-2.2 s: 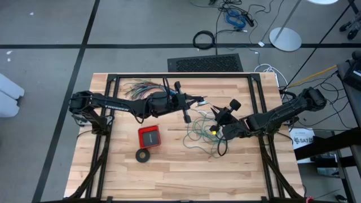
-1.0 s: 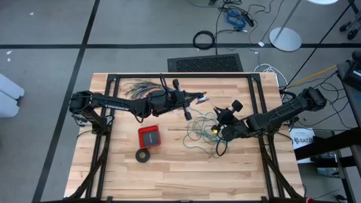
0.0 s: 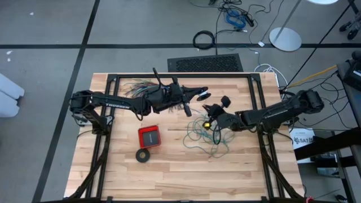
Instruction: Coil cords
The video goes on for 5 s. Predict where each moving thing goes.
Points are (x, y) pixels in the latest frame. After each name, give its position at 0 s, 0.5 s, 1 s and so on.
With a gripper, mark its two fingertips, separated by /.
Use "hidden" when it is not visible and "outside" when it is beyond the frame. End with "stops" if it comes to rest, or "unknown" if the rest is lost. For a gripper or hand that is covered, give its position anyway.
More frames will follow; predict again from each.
white cord: (202, 103) (200, 105) (199, 106) (197, 107) (201, 107) (203, 107) (204, 106) (206, 104) (207, 102) stops
robot's left gripper: (201, 88)/(201, 88) (205, 94)/(205, 94) (203, 94)/(203, 94) (199, 96)/(199, 96) (199, 96)/(199, 96) (202, 102)/(202, 102) (204, 102)/(204, 102) (204, 97)/(204, 97) (202, 92)/(202, 92) stops
robot's right gripper: (204, 106)/(204, 106) (196, 106)/(196, 106) (195, 109)/(195, 109) (195, 111)/(195, 111) (204, 107)/(204, 107) (210, 101)/(210, 101) (209, 101)/(209, 100) (211, 103)/(211, 103) (211, 108)/(211, 108) (214, 111)/(215, 110) (216, 114)/(217, 113)

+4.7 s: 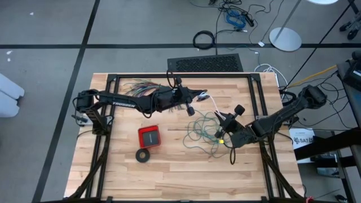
robot's right gripper: (215, 112)/(216, 111) (216, 116)/(217, 115) (218, 118)/(218, 118) (218, 117)/(220, 115) (218, 118)/(220, 116) (218, 118)/(218, 118) (216, 120)/(218, 118) (215, 122)/(216, 120) (214, 123)/(216, 120) (214, 125)/(216, 121) (212, 126)/(214, 122)

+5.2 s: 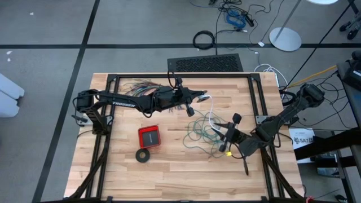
white cord: (208, 105) (207, 102) (206, 101) (206, 101) (206, 102) (205, 102) (205, 102) (205, 102) (204, 101) (201, 100) (199, 101)
robot's right gripper: (212, 127)/(214, 124) (211, 126)/(213, 123) (213, 110)/(216, 107) (213, 102)/(216, 99) (212, 101)/(213, 100) (212, 103)/(213, 102) (213, 103)/(214, 102) (214, 104)/(214, 103) (204, 105)/(204, 105) (194, 106)/(194, 106) (196, 106)/(196, 106)

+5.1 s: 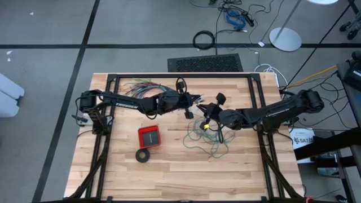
white cord: (199, 101) (201, 103) (204, 104) (205, 102) (206, 102) stops
robot's right gripper: (198, 105)/(198, 105) (208, 104)/(208, 104) (209, 103)/(210, 103) (209, 104)/(210, 103) (213, 106)/(214, 106) (216, 110)/(216, 109) (216, 109)/(216, 109) (216, 110)/(218, 108) (216, 106)/(219, 103) (213, 102)/(215, 101) (213, 108)/(213, 108)

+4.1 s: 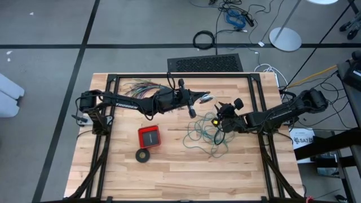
robot's right gripper: (216, 105)/(219, 103) (214, 101)/(214, 101) (213, 111)/(214, 111) (218, 114)/(220, 111) (221, 112)/(225, 108) (215, 113)/(218, 110) (215, 109)/(217, 106) (215, 107)/(215, 107) (200, 104)/(200, 104) stops

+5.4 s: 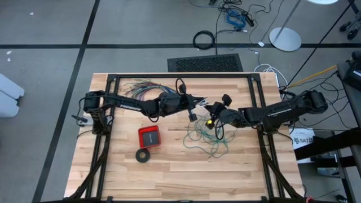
white cord: (202, 103) (203, 101) (204, 100) (205, 102) (207, 103) (209, 105) (207, 106) (205, 107) (205, 107) (206, 108) (208, 110)
robot's left gripper: (203, 98)/(203, 98) (203, 102)/(203, 102) (203, 94)/(203, 94) (204, 93)/(204, 93) (204, 93)/(204, 93) (206, 99)/(206, 99) (206, 99)/(206, 99) (207, 102)/(207, 102) (208, 105)/(208, 105) (209, 107)/(209, 107) (209, 108)/(209, 108)
robot's right gripper: (205, 106)/(205, 106) (209, 106)/(209, 106) (206, 108)/(206, 108) (205, 103)/(205, 103) (210, 102)/(210, 102) (212, 101)/(212, 101) (208, 103)/(208, 103) (207, 102)/(207, 102) (208, 100)/(208, 100) (212, 98)/(212, 98) (212, 100)/(212, 100)

